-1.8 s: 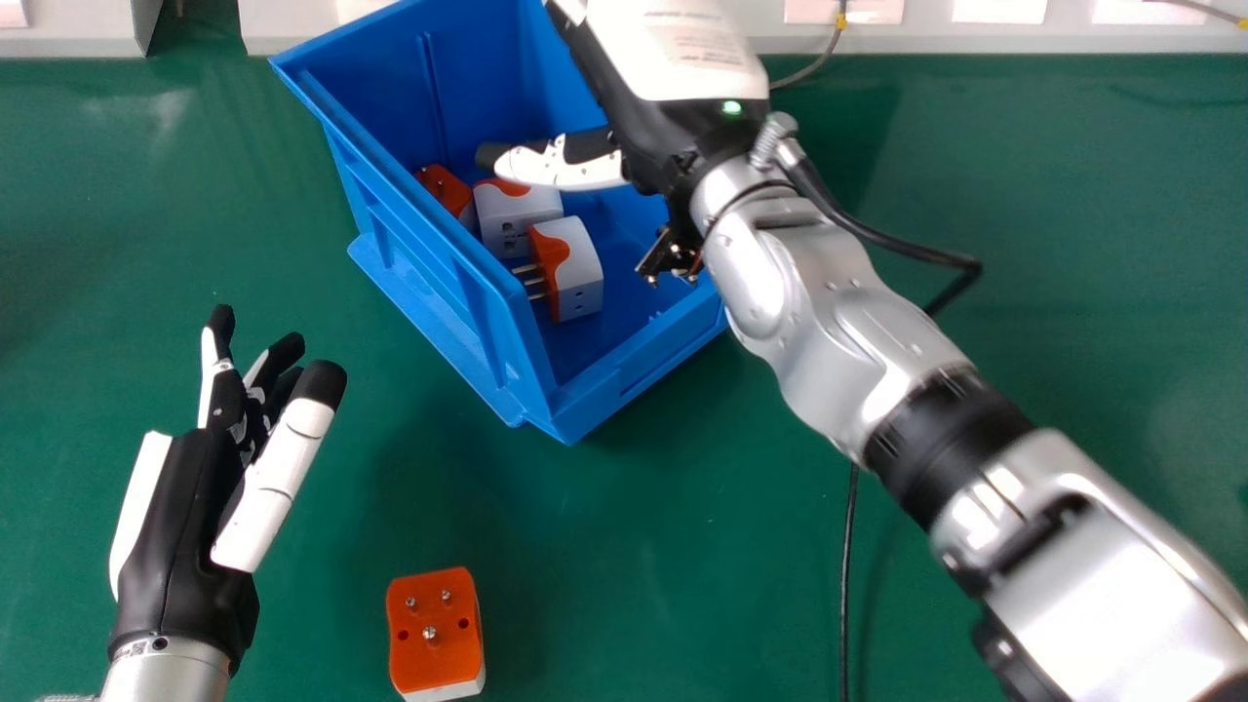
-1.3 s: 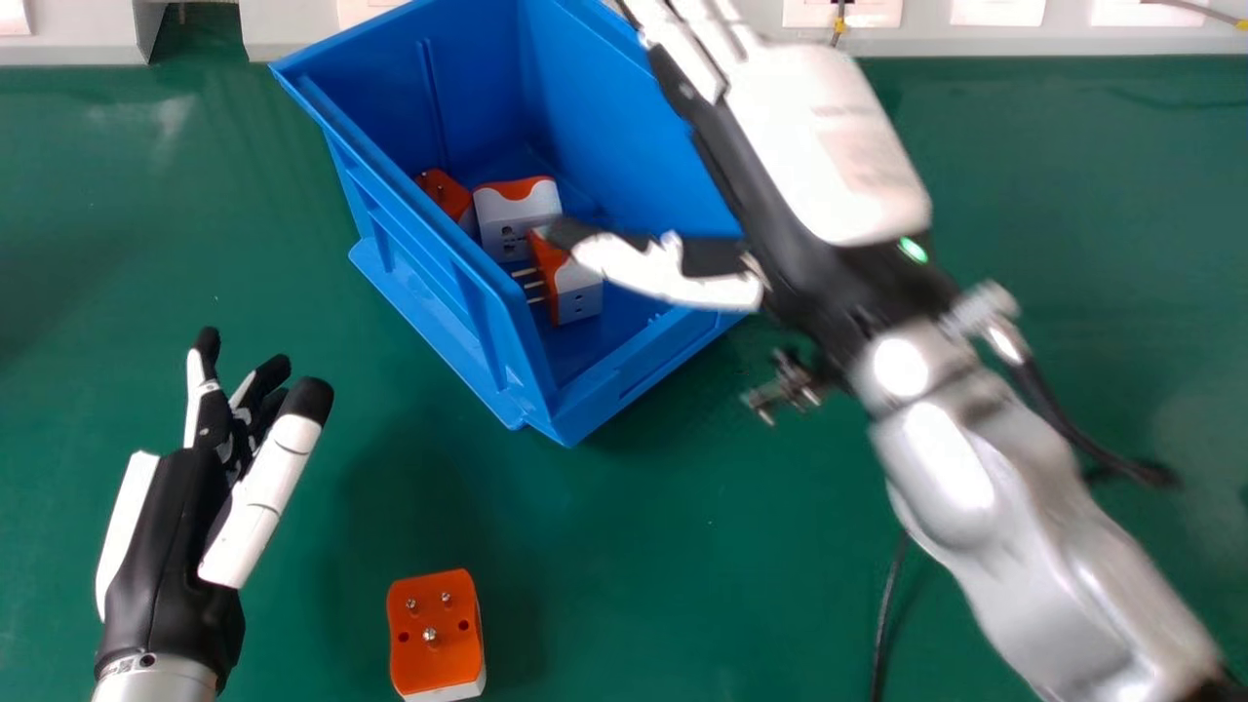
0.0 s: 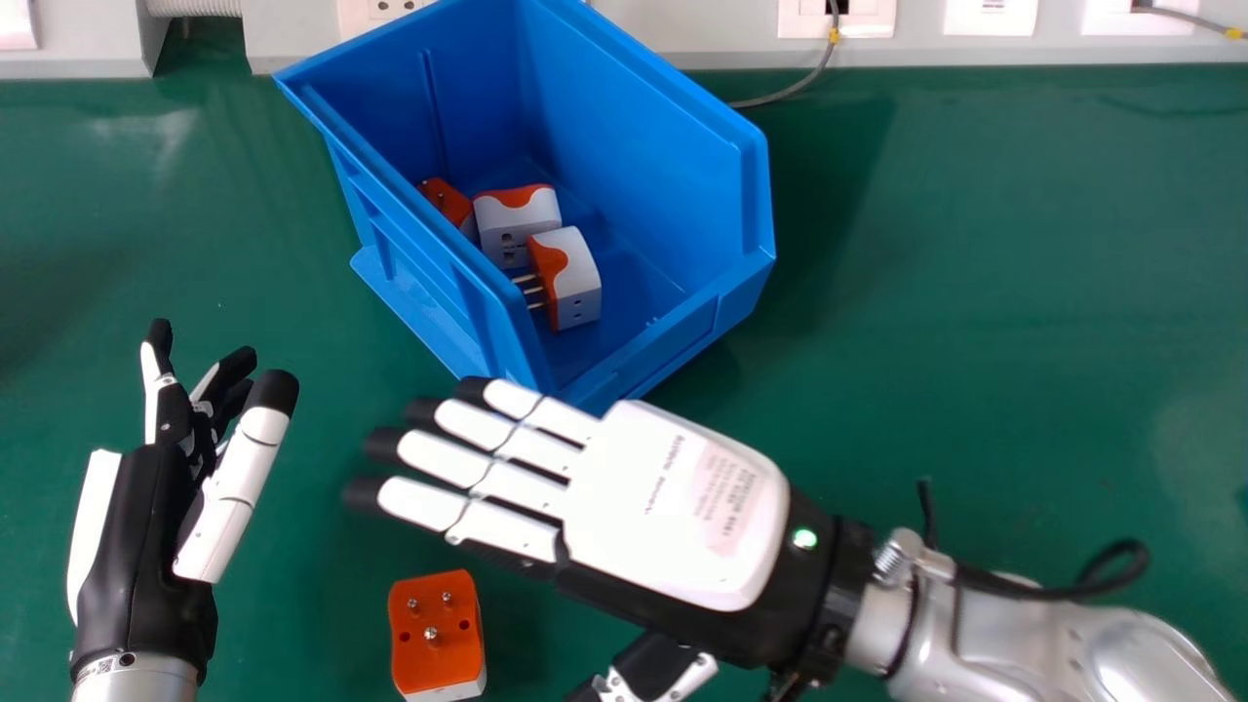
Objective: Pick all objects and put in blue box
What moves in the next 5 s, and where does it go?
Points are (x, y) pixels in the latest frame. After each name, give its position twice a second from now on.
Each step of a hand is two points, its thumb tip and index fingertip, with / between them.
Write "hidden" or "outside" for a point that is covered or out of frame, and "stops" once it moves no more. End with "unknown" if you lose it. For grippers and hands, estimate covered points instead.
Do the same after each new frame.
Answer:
orange and white plug adapter: (435, 636) (435, 636) (434, 634) (427, 628) (421, 621) (420, 616) (431, 615) (448, 628) (452, 628) (480, 628) (544, 571)
left robot hand: (279, 380)/(160, 328) (273, 373)/(167, 323) (271, 364)/(176, 318) (281, 353)/(189, 307) (291, 342)/(202, 297) (294, 336)/(208, 293) (293, 331)/(211, 290) stops
right robot hand: (573, 698)/(353, 493) (567, 698)/(330, 572) (560, 695)/(311, 636) (550, 680)/(306, 638) (540, 664)/(301, 639) (535, 658)/(311, 631) (527, 652)/(349, 618) (519, 645)/(391, 610) (516, 633)/(406, 598) (543, 641)/(439, 591) (599, 602)/(507, 528)

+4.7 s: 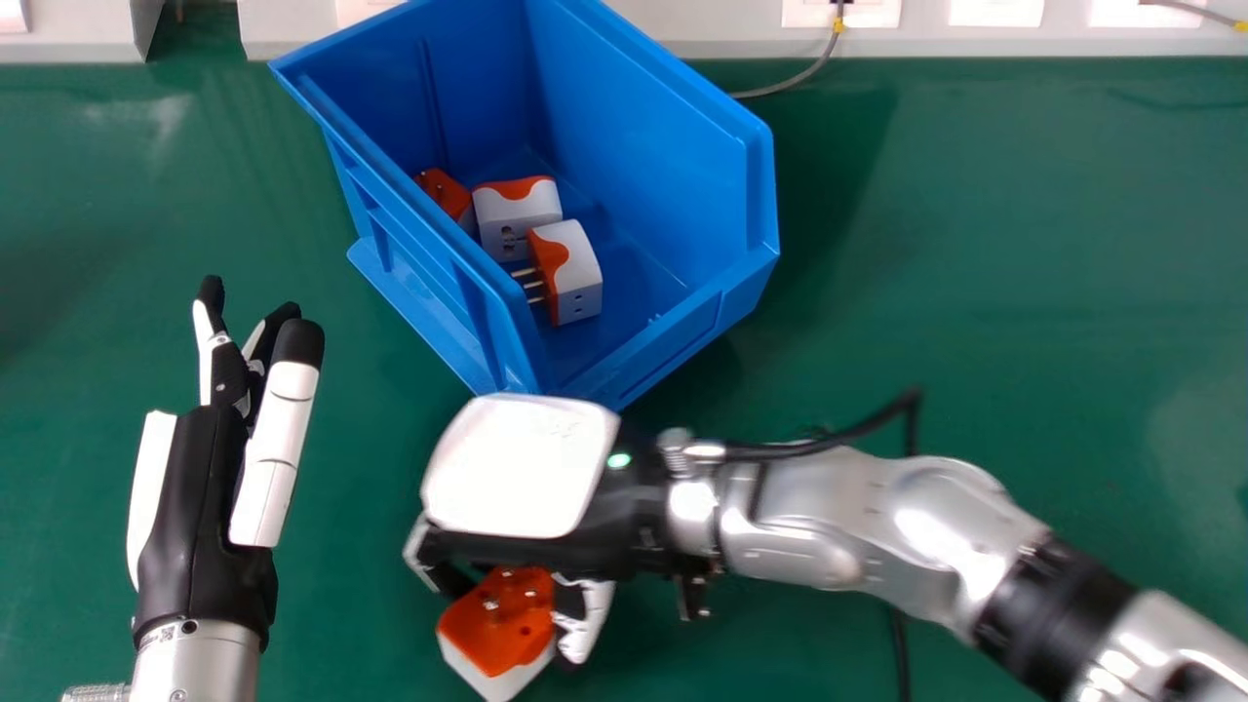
orange and white plug adapter: (499, 630) (574, 532) (649, 435) (653, 279) (595, 142) (544, 125) (538, 156) (532, 186) (507, 213) (454, 232) (448, 238)
left robot hand: (302, 330)/(211, 285) (296, 325)/(206, 281) (289, 320)/(201, 278) (289, 318)/(201, 276) (291, 319)/(203, 276) (296, 319)/(206, 276) (303, 317)/(213, 274) (311, 315)/(220, 272) (319, 313)/(227, 272) (326, 312)/(234, 273) (315, 307)/(228, 267)
right robot hand: (562, 649)/(458, 591) (624, 570)/(539, 486) (687, 490)/(621, 381) (682, 344)/(635, 220) (617, 209)/(583, 83) (564, 188)/(534, 70) (560, 214)/(532, 103) (556, 240)/(531, 136) (536, 248)/(520, 114) (491, 228)/(495, 8) (623, 223)/(731, 9)

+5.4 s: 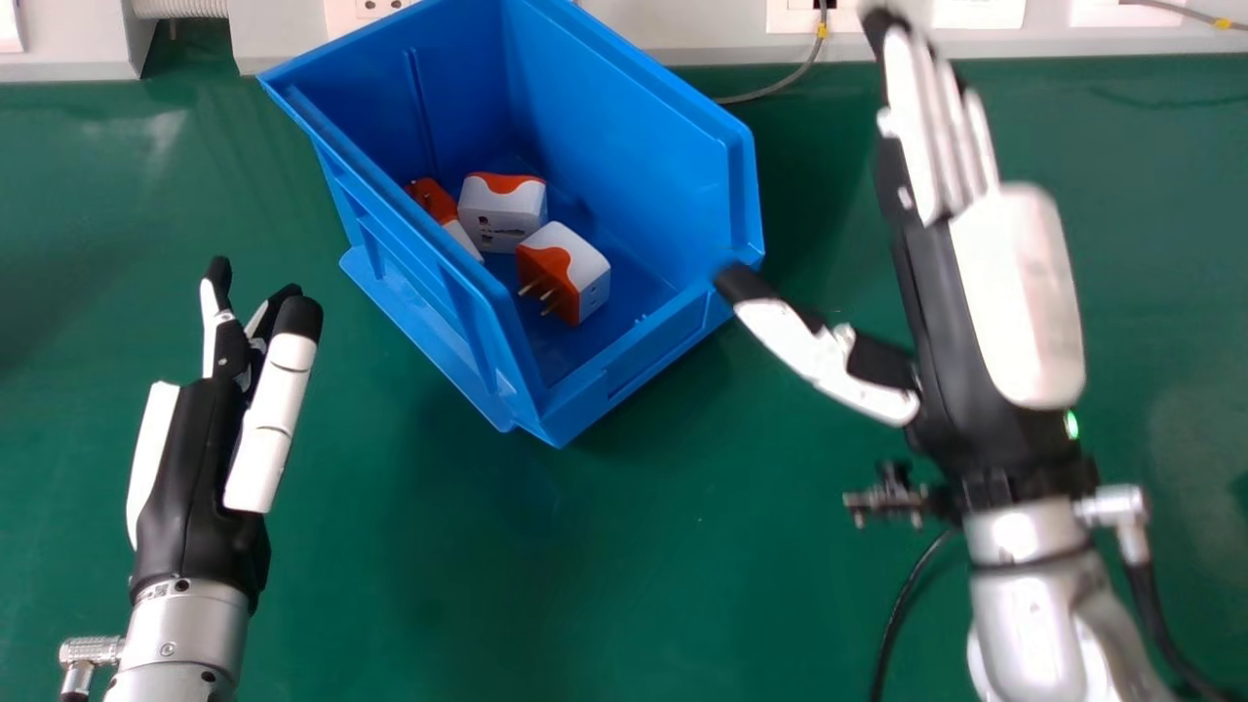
left robot hand: (302, 306)/(220, 265) (293, 318)/(213, 278) (282, 331)/(201, 286) (256, 350)/(180, 302) (231, 369)/(159, 318) (214, 386)/(146, 333) (227, 393)/(162, 336) (230, 390)/(162, 331) (232, 387)/(160, 330) (237, 388)/(162, 332) (245, 393)/(164, 333)
right robot hand: (727, 279)/(876, 20) (952, 278)/(1023, 180) (1018, 286)/(1004, 234) (1027, 310)/(1015, 252) (1036, 335)/(1025, 270) (1040, 354)/(1034, 284) (1028, 348)/(1035, 281) (1020, 345)/(1035, 281) stops

